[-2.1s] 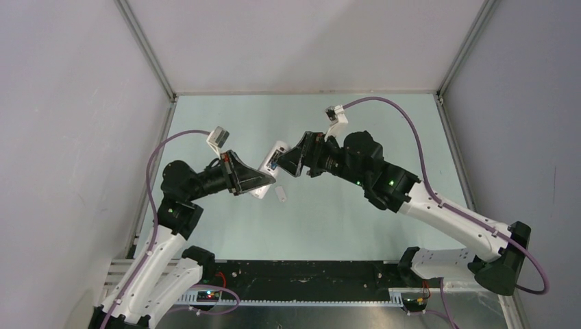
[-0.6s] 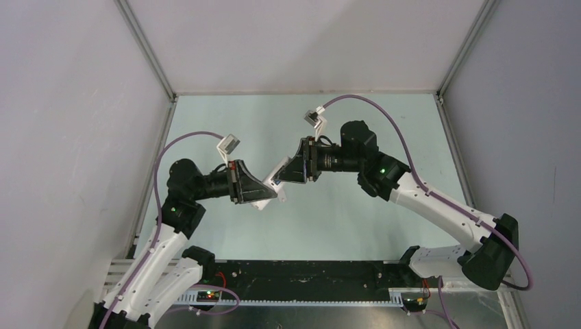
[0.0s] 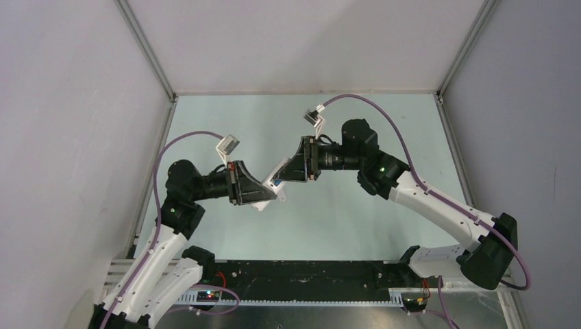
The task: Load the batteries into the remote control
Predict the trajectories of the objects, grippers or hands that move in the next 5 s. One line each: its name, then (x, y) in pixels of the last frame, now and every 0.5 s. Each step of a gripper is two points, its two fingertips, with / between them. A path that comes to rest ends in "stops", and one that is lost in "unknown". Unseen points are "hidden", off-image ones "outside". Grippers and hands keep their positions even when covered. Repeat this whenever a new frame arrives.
white remote control: (272, 185) (272, 187) (271, 189) (271, 183) (270, 170) (264, 168) (260, 170) (261, 169) (266, 169) (257, 173) (241, 177)
blue battery: (279, 179) (279, 182) (279, 184) (281, 178) (281, 167) (278, 168) (275, 171) (277, 169) (280, 169) (268, 172) (252, 176)
robot's left gripper: (276, 194)/(276, 194) (276, 195)/(276, 196) (275, 199)/(275, 200) (274, 189)/(273, 193) (260, 170)/(258, 169) (257, 164)/(255, 162) (258, 161)/(255, 158) (259, 161)/(258, 159) (263, 160)/(262, 158) (245, 166)/(247, 164) (231, 171)/(233, 168)
robot's right gripper: (275, 176)/(279, 174) (273, 176)/(279, 172) (275, 180)/(276, 179) (274, 174)/(275, 174) (283, 157)/(285, 157) (275, 162)/(277, 164) (276, 164)/(278, 165) (277, 161)/(281, 165) (286, 159)/(299, 171) (309, 165)/(325, 170) (278, 199)/(291, 191)

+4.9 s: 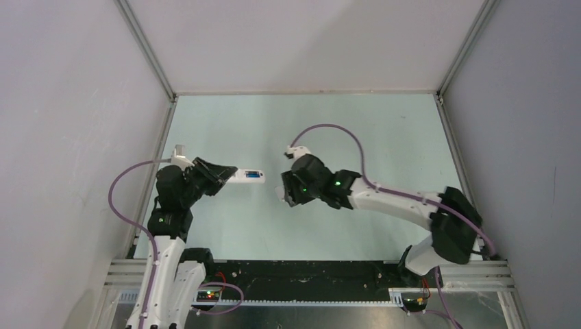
white remote control: (241, 176) (237, 182) (235, 184) (233, 186) (231, 188) (236, 190) (241, 190) (250, 175) (254, 162) (256, 156) (256, 156)
white battery cover: (281, 194) hidden hidden hidden hidden hidden hidden (274, 157) (264, 152) (259, 150) (258, 151)
blue battery: (252, 175) (248, 180) (245, 183) (243, 185) (241, 188) (246, 189) (251, 190) (261, 175) (266, 162) (269, 156) (269, 156)
robot's left gripper: (233, 171)/(235, 168) (228, 176)/(231, 173) (226, 179)/(229, 175) (225, 181)/(228, 177) (222, 185)/(225, 181) (223, 186)/(225, 182) (231, 185)/(234, 181) (243, 166)/(244, 163) (249, 149)/(249, 146) stops
robot's right gripper: (286, 198)/(298, 192) (275, 206)/(279, 202) (280, 202)/(283, 197) (281, 203)/(284, 198) (281, 201)/(282, 198) (281, 200)/(281, 200) (278, 166)/(278, 166) (271, 147)/(271, 147) (261, 142)/(261, 142) (258, 141)/(258, 141) (255, 145)/(255, 145)

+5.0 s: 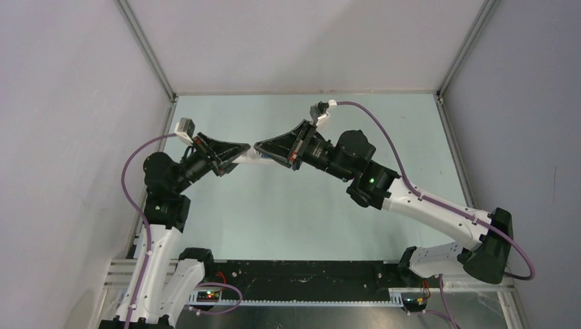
white remote control: (256, 156) (256, 157) (258, 158) (259, 158) (262, 159) (262, 159) (262, 157) (263, 159) (265, 177) (285, 205) (289, 203)
blue battery: (269, 156) (269, 157) (271, 158) (272, 158) (273, 159) (274, 158) (273, 155) (273, 158) (276, 177) (296, 207) (300, 203)
robot's left gripper: (250, 148)/(249, 145) (251, 148)/(250, 145) (251, 150)/(251, 146) (252, 151)/(251, 147) (253, 152)/(252, 148) (253, 152)/(252, 148) (253, 151)/(252, 148) (252, 152)/(251, 149) (256, 169)/(258, 166) (281, 199)/(283, 197) (285, 196)/(287, 194)
robot's right gripper: (256, 145)/(256, 145) (256, 145)/(256, 145) (256, 144)/(256, 144) (261, 147)/(261, 149) (272, 144)/(272, 146) (274, 152)/(275, 153) (279, 161)/(280, 162) (287, 161)/(288, 163) (298, 159)/(304, 162) (309, 181)/(316, 183) (315, 189)/(323, 191)

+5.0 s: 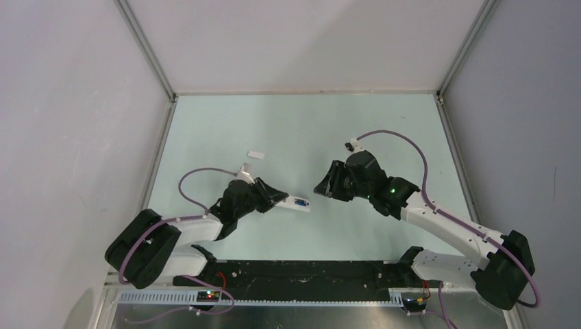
robot's left gripper: (285, 196)/(287, 194) (277, 205)/(285, 199) (256, 200)/(272, 189) (237, 165)/(256, 157) (246, 157)/(263, 149) (249, 152)/(260, 145) (250, 149)/(261, 145) (255, 152)/(269, 148) (256, 158)/(269, 154) stops
robot's right gripper: (315, 189)/(323, 191) (318, 193)/(327, 194) (320, 193)/(330, 194) (323, 186)/(333, 188) (323, 182)/(333, 185) (325, 181)/(334, 183) (327, 176)/(336, 178) (329, 174)/(338, 177) (332, 175)/(340, 178) (335, 178)/(344, 181) (336, 178)/(345, 181)

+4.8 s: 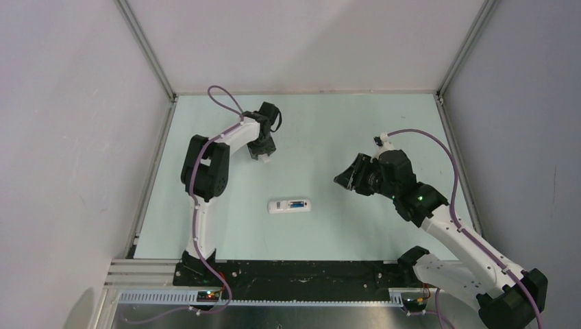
white battery cover: (264, 156) (263, 156) hidden hidden (281, 173) (281, 173) (286, 175) (302, 189) (311, 194) stops
robot's left gripper: (257, 158)/(267, 154) (260, 157)/(265, 155) (278, 175)/(283, 175) (286, 185)/(295, 187) (272, 159)/(289, 164) (280, 166)/(291, 171) (285, 169)/(290, 171) (309, 188)/(312, 191) (314, 183)/(323, 192) (288, 167)/(304, 174) (256, 192)/(274, 188)
robot's right gripper: (336, 178)/(345, 181) (337, 178)/(346, 180) (339, 181)/(348, 184) (345, 184)/(354, 187) (343, 185)/(352, 189) (345, 185)/(354, 189) (346, 188)/(356, 191) (349, 195)/(358, 199) (354, 206)/(363, 211) (343, 194)/(352, 197) (319, 188)/(327, 188)

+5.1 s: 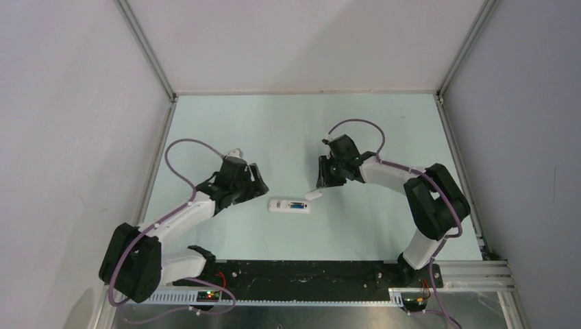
white battery cover: (313, 195) (313, 195) (315, 204) (315, 207) (312, 211) (313, 209) (313, 208) hidden hidden hidden hidden
robot's left gripper: (250, 195)/(267, 188) (246, 197)/(264, 188) (247, 204)/(265, 196) (248, 203)/(266, 196) (246, 201)/(264, 194) (244, 200)/(262, 192) (244, 200)/(262, 192) (248, 201)/(266, 193) (257, 202)/(273, 194) (248, 203)/(261, 191) (241, 199)/(253, 185)
robot's right gripper: (318, 186)/(324, 185) (314, 183)/(318, 182) (318, 198)/(322, 196) (316, 202)/(325, 196) (313, 214)/(322, 206) (315, 212)/(319, 208) (320, 204)/(324, 200) (319, 202)/(321, 196) (309, 205)/(310, 199) stops

